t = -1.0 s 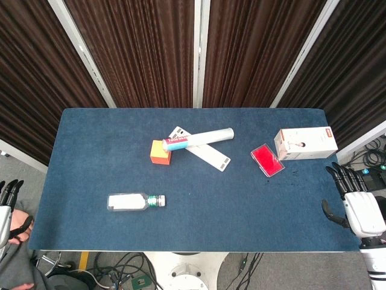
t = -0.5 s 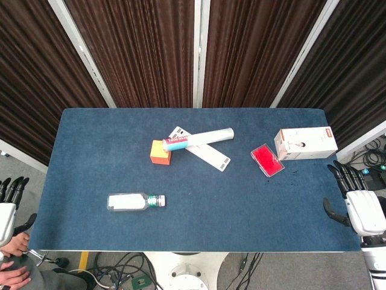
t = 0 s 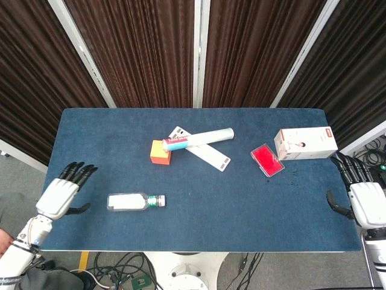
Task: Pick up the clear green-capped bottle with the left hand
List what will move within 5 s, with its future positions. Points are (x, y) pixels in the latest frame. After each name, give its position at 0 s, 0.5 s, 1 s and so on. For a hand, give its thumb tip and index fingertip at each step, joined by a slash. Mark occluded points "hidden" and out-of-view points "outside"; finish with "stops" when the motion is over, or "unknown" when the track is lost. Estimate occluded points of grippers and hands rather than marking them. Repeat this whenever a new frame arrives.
clear bottle with green neck band: (134, 202) (134, 202) (134, 202) (136, 201) (157, 195) (177, 190) (180, 192) stops
white bottle cap: (162, 201) (162, 201) (162, 201) (163, 198) (183, 190) (204, 186) (207, 188) stops
left robot hand: (90, 204)/(98, 167) (128, 217)/(142, 185) (128, 213)/(137, 187) (130, 211)/(136, 191) (151, 205)/(156, 184) (174, 201)/(176, 179) (176, 203)/(179, 182) stops
right robot hand: (328, 191)/(331, 157) (325, 191)/(326, 158) (324, 191)/(325, 158) (323, 192)/(324, 159) (287, 194)/(278, 161) (236, 211)/(222, 178) (230, 209)/(216, 178) (224, 211)/(210, 181) (221, 211)/(207, 181) stops

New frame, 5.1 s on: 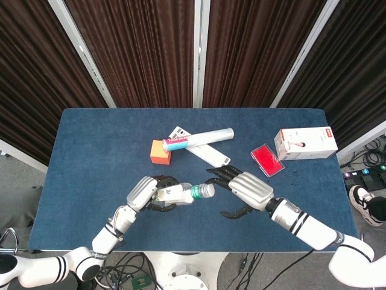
clear bottle with green neck band: (181, 194) (181, 194) (181, 194) (181, 194) (181, 194) (180, 192) (180, 192) (179, 191) (175, 190) (154, 190) (151, 189)
white bottle cap: (208, 190) (208, 190) (208, 191) (208, 190) (209, 190) (208, 185) (208, 185) (209, 183) (217, 178) (236, 185) (230, 194)
left robot hand: (177, 205)/(180, 184) (177, 205)/(180, 184) (176, 205)/(180, 184) (176, 205)/(180, 184) (177, 205)/(180, 184) (177, 203)/(179, 181) (177, 203)/(179, 181) (176, 202)/(178, 181) (171, 201)/(173, 180) (145, 201)/(154, 178) (130, 199)/(138, 164)
right robot hand: (220, 213)/(205, 182) (221, 212)/(206, 181) (221, 212)/(205, 182) (220, 214)/(205, 184) (223, 207)/(206, 178) (219, 196)/(204, 173) (214, 191)/(202, 173) (215, 189)/(207, 175) (220, 184)/(214, 170) (240, 192)/(234, 179) (233, 199)/(227, 187)

